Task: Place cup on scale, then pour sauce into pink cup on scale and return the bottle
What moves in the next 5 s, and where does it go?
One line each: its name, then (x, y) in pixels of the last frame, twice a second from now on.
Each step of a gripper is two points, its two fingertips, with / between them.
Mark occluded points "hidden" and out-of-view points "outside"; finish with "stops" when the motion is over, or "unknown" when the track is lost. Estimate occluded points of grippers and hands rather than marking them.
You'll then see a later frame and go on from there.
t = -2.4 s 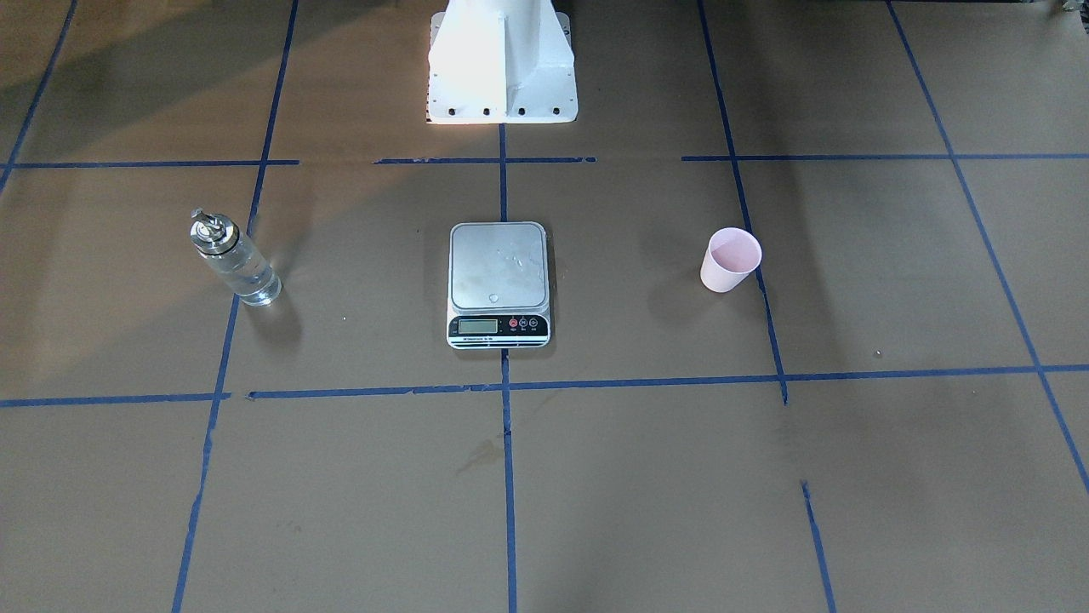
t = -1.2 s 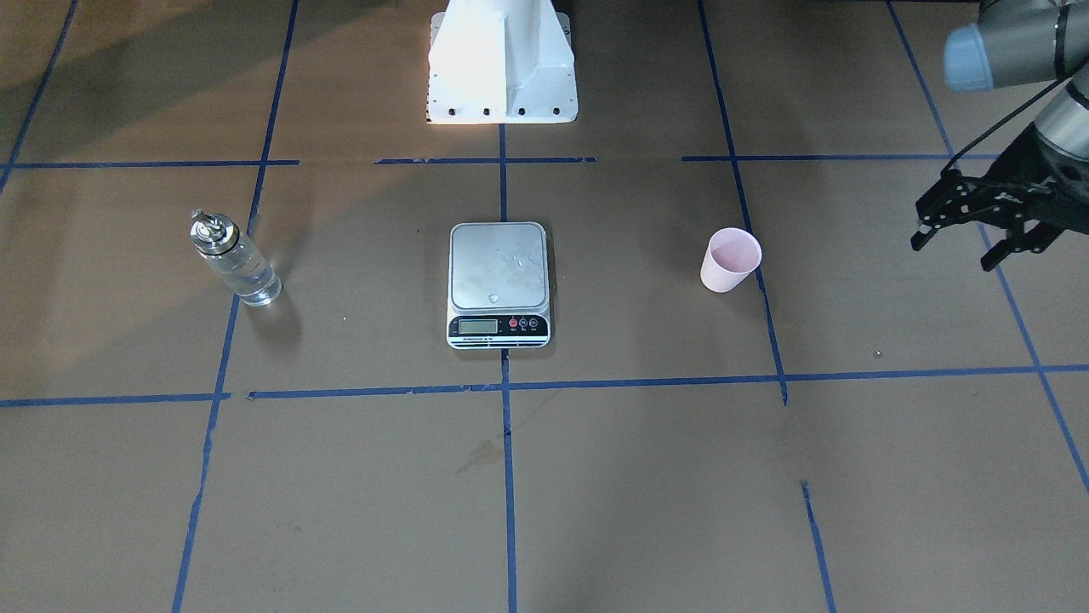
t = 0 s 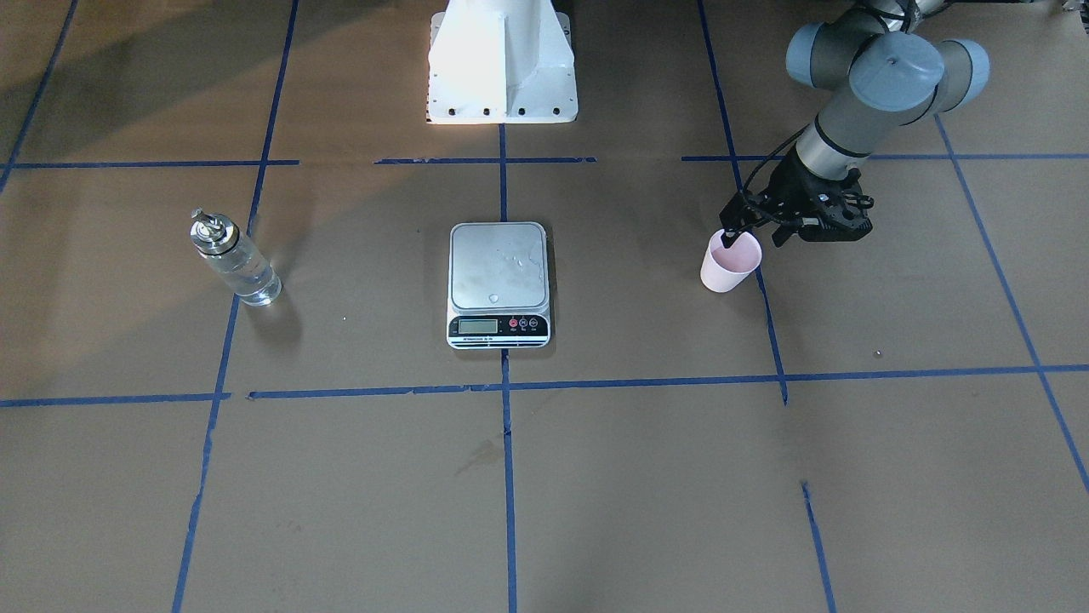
pink cup: (730, 261) (723, 252) (717, 244) (692, 237) (573, 241) (537, 243) (501, 245) (490, 245) stops
robot's left gripper: (775, 242)/(726, 242) (770, 249)/(733, 250) (751, 253)/(750, 253) (723, 233)/(722, 233) (575, 230)/(573, 230) (517, 234)/(516, 234) (516, 230)/(512, 232) (543, 202)/(493, 212) (635, 205)/(567, 215) (779, 228)/(706, 232) (900, 242)/(822, 244)
robot's right gripper: outside outside outside outside outside outside outside outside outside (130, 94)/(58, 95) (238, 138)/(168, 133)

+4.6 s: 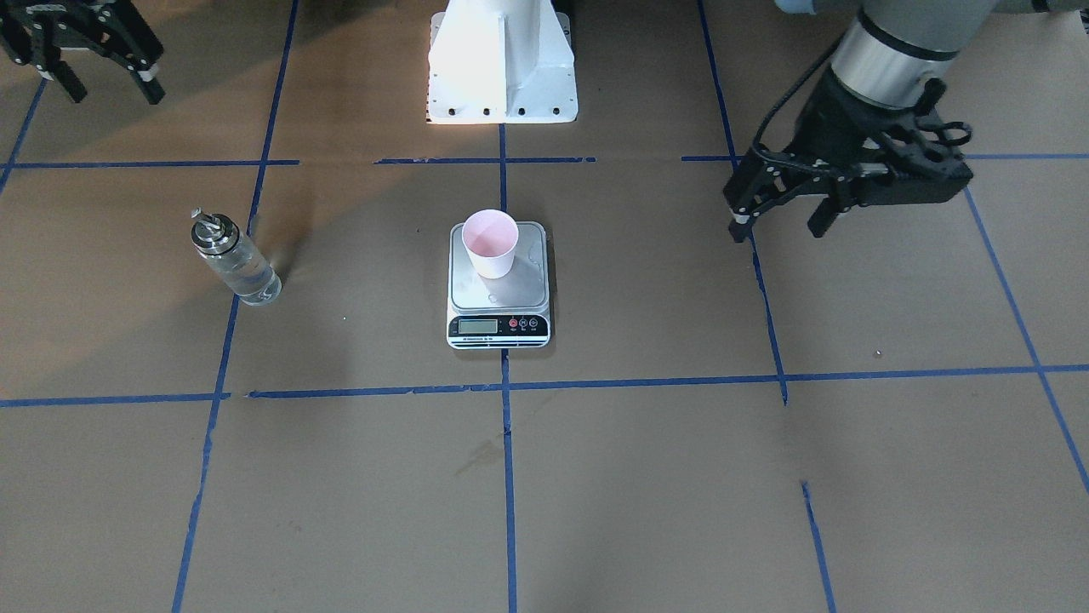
clear glass bottle with metal spout: (237, 261) (237, 261) (237, 261) (237, 261) (237, 261) (256, 254) (285, 244) (313, 233) (317, 237) (318, 243) (333, 235)
robot's left gripper: (809, 232)/(735, 235) (906, 244)/(829, 245) (919, 245)/(842, 248) (920, 247)/(843, 250) (919, 247)/(842, 249) (918, 246)/(841, 249) (917, 246)/(840, 248) (944, 247)/(864, 248) (1084, 268)/(992, 254) outside/(1079, 261) outside
robot's right gripper: (157, 99)/(85, 99) (249, 154)/(180, 148) (269, 231)/(203, 227) (276, 254)/(211, 250) (264, 269)/(198, 263) (271, 287)/(218, 283) (295, 283)/(245, 283) (335, 260)/(281, 258) (344, 250)/(292, 245) (333, 270)/(295, 255) (334, 264)/(314, 246)

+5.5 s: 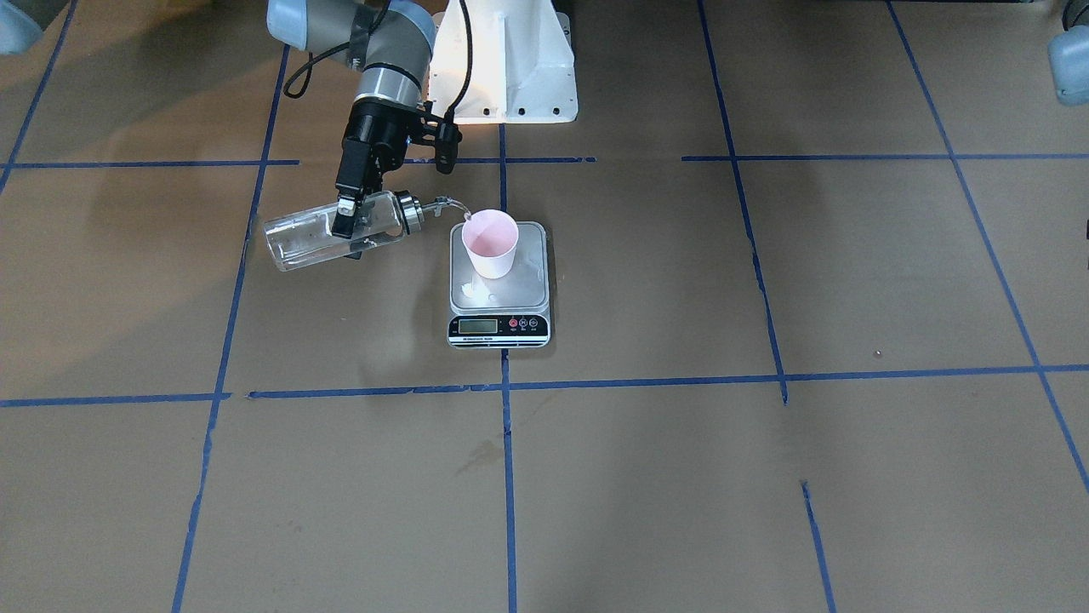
clear glass bottle with metal spout: (347, 228) (349, 225) (352, 222) (355, 225) (351, 231) (329, 243) (306, 255) (280, 266) (246, 275) (213, 285) (200, 290)
robot's right gripper: (350, 256)/(341, 237) (351, 254)/(353, 235) (348, 250)/(359, 230) (353, 252)/(355, 232) (375, 253)/(354, 235) (411, 244)/(372, 236) (383, 261)/(333, 262) (292, 294)/(239, 295) (234, 304)/(185, 306) (222, 307)/(173, 308) (224, 312)/(176, 313)

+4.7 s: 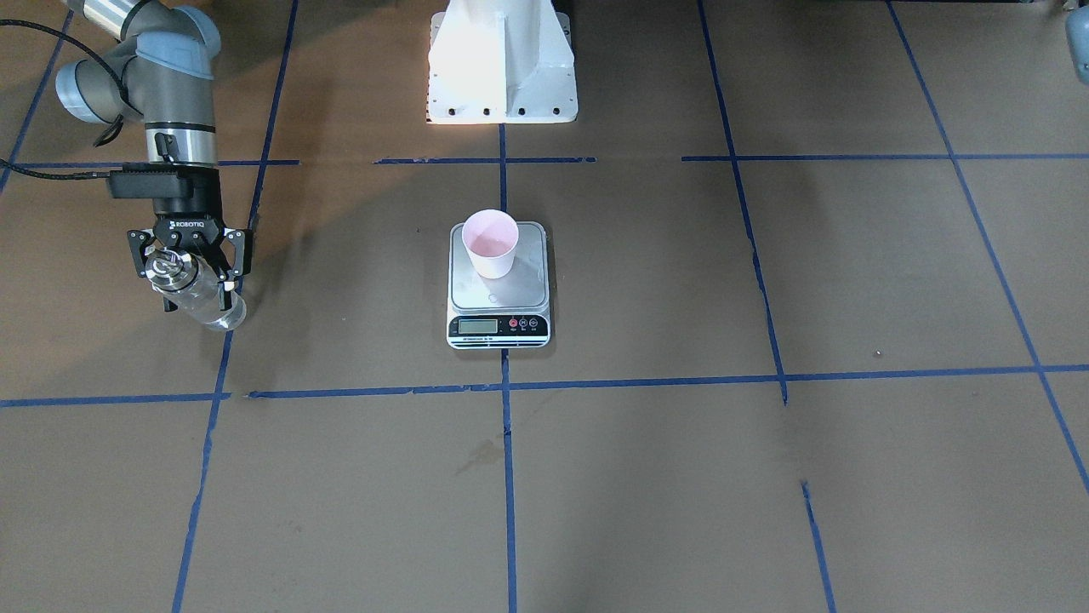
robot's right gripper: (224, 310)/(176, 311) (228, 311)/(181, 312) (235, 311)/(188, 312) (244, 305)/(178, 306) (243, 296)/(178, 297) (260, 241)/(193, 242) (241, 191)/(171, 189) (171, 140)/(93, 147) (3, 169)/outside outside outside

